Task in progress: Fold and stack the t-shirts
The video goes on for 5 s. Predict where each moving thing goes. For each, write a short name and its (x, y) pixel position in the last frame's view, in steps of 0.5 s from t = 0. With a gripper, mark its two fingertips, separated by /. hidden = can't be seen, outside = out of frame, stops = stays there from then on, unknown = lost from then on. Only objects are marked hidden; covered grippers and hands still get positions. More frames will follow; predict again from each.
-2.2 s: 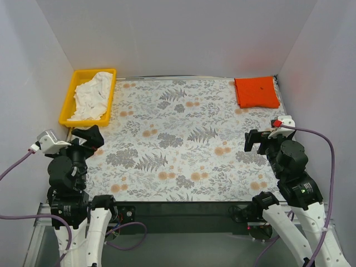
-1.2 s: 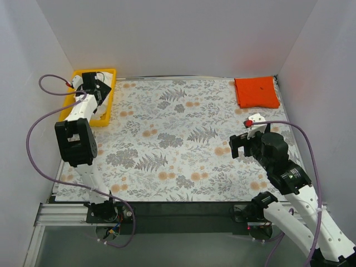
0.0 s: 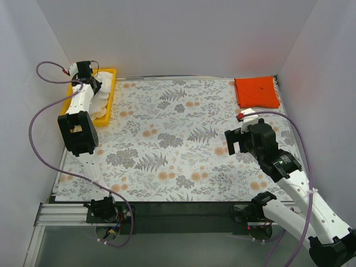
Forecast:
white t-shirt: (96, 95) (161, 67) (181, 105) (201, 144) (201, 144) (201, 144) (202, 144) (215, 132) (224, 130) (211, 137) (208, 139)
robot's left gripper: (96, 90)/(98, 88) (164, 29)/(166, 29) (159, 95)/(166, 93) (149, 139)/(162, 132) (152, 158)/(165, 151) (153, 152)/(167, 146) (153, 150)/(167, 145) (152, 140)/(167, 136) (149, 117)/(164, 112) (127, 140)/(141, 133) (153, 151)/(168, 147)
robot's right gripper: (228, 141)/(249, 133) (232, 129)/(255, 121) (235, 129)/(258, 122) (223, 141)/(243, 137) (231, 153)/(243, 154) (236, 155)/(242, 158) (235, 153)/(241, 156) (256, 126)/(256, 126) (240, 88)/(240, 88) (166, 141)/(172, 137) (220, 129)/(234, 127)

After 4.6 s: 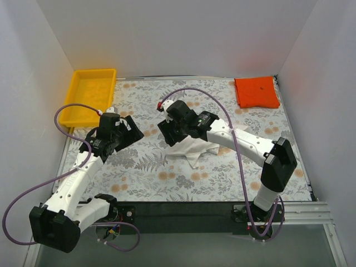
white t-shirt: (208, 139) (208, 139) (208, 138) (206, 135) (205, 132) (197, 134) (197, 134) (197, 134) (195, 134) (191, 134) (187, 135)
robot's left gripper: (129, 142)/(143, 134) (157, 152)/(173, 149) (161, 149)/(176, 148) (158, 152)/(174, 150) (155, 151)/(171, 150) (151, 153)/(168, 151) (161, 153)/(177, 151) (175, 146)/(188, 147) (174, 141)/(176, 141) (157, 128)/(159, 127) (152, 129)/(154, 129)
robot's right gripper: (167, 141)/(176, 134) (231, 135)/(245, 136) (234, 132)/(244, 138) (232, 131)/(236, 134) (216, 103)/(217, 103) (170, 96)/(183, 94) (214, 129)/(228, 127) (225, 145)/(236, 147) (218, 145)/(228, 147) (211, 146)/(220, 147) (211, 147)/(212, 147)

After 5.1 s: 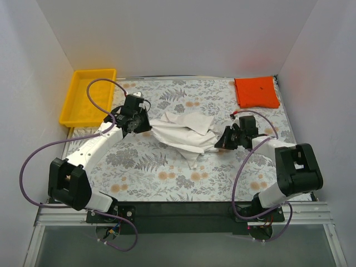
white t-shirt: (186, 135) (194, 132) (195, 132) (193, 132) (193, 131) (193, 131) (190, 131) (186, 132) (181, 133) stops
robot's left gripper: (148, 128)/(150, 127) (142, 118)/(144, 117) (141, 108)/(145, 106) (137, 126)/(151, 119) (157, 152)/(169, 148) (161, 145)/(163, 145) (142, 126)/(144, 125) (137, 127)/(139, 127) (138, 130)/(140, 129) (134, 129)/(137, 129) (142, 135)/(144, 134)
robot's right gripper: (216, 145)/(216, 145) (243, 118)/(244, 118) (242, 131)/(255, 133) (236, 135)/(249, 137) (228, 141)/(240, 142) (233, 142)/(244, 143) (242, 138)/(246, 139) (241, 128)/(248, 130) (227, 151)/(236, 154) (248, 122)/(249, 123) (237, 130)/(248, 132)

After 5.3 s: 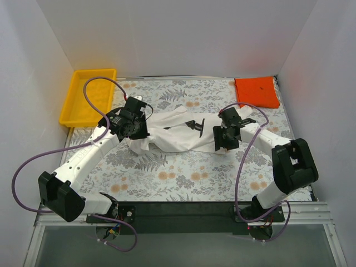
white t-shirt: (182, 131) (184, 129) (188, 129) (194, 142) (193, 149) (193, 145) (191, 137) (188, 131) (188, 131) (189, 130) (188, 124)
robot's left gripper: (144, 136)/(146, 135) (143, 139)/(146, 138) (148, 128)/(150, 127) (164, 189)/(170, 190) (151, 159)/(164, 156) (149, 150)/(157, 148) (141, 127)/(155, 121) (137, 155)/(144, 150) (139, 148)/(146, 142) (137, 141)/(139, 140) (122, 132)/(124, 131)
robot's right gripper: (217, 149)/(227, 149) (219, 149)/(221, 149) (255, 135)/(256, 135) (266, 143)/(267, 143) (262, 148)/(263, 148) (260, 147)/(261, 147) (255, 145)/(256, 145) (252, 143)/(253, 143) (251, 146)/(252, 146) (254, 145)/(255, 145) (265, 139)/(266, 139)

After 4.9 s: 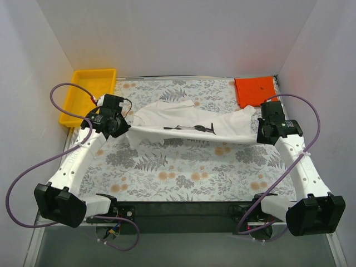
white t-shirt: (189, 123) (185, 126) (184, 128) (184, 129) (184, 129) (184, 129) (184, 129) (184, 129) (184, 129) (180, 125) (189, 89)
robot's left gripper: (123, 131)/(125, 130) (124, 135)/(126, 134) (129, 121)/(143, 116) (127, 151)/(140, 144) (127, 150)/(140, 143) (130, 150)/(139, 144) (133, 152)/(140, 147) (131, 151)/(138, 147) (132, 148)/(134, 147) (121, 100)/(124, 99) (77, 52)/(79, 50)
robot's right gripper: (264, 141)/(265, 141) (264, 137)/(264, 137) (257, 134)/(257, 134) (255, 138)/(256, 138) (254, 139)/(255, 139) (254, 140)/(255, 140) (254, 140)/(255, 140) (254, 140)/(255, 140) (254, 140)/(255, 140) (257, 124)/(258, 124) (282, 85)/(283, 85)

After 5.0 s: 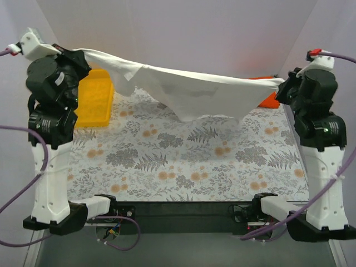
white t-shirt: (189, 89) (170, 113) (189, 162) (194, 156) (195, 156) (196, 159) (196, 161) (196, 162) stops
robot's left gripper: (77, 51)/(79, 49) (27, 39)/(30, 37) (141, 82)/(143, 82) (142, 96)/(144, 96) (144, 98)/(145, 97) (139, 111)/(141, 109) (143, 127)/(144, 125) (145, 143)/(146, 140) (143, 144)/(144, 142) (143, 139)/(144, 137) (140, 153)/(145, 145)
robot's right gripper: (282, 84)/(283, 85) (318, 76)/(319, 76) (256, 110)/(257, 110) (253, 116)/(254, 116) (258, 113)/(258, 113) (261, 113)/(262, 113) (262, 122)/(263, 122) (261, 126)/(262, 127) (261, 132)/(262, 132) (262, 135)/(263, 136) (257, 144)/(264, 146)

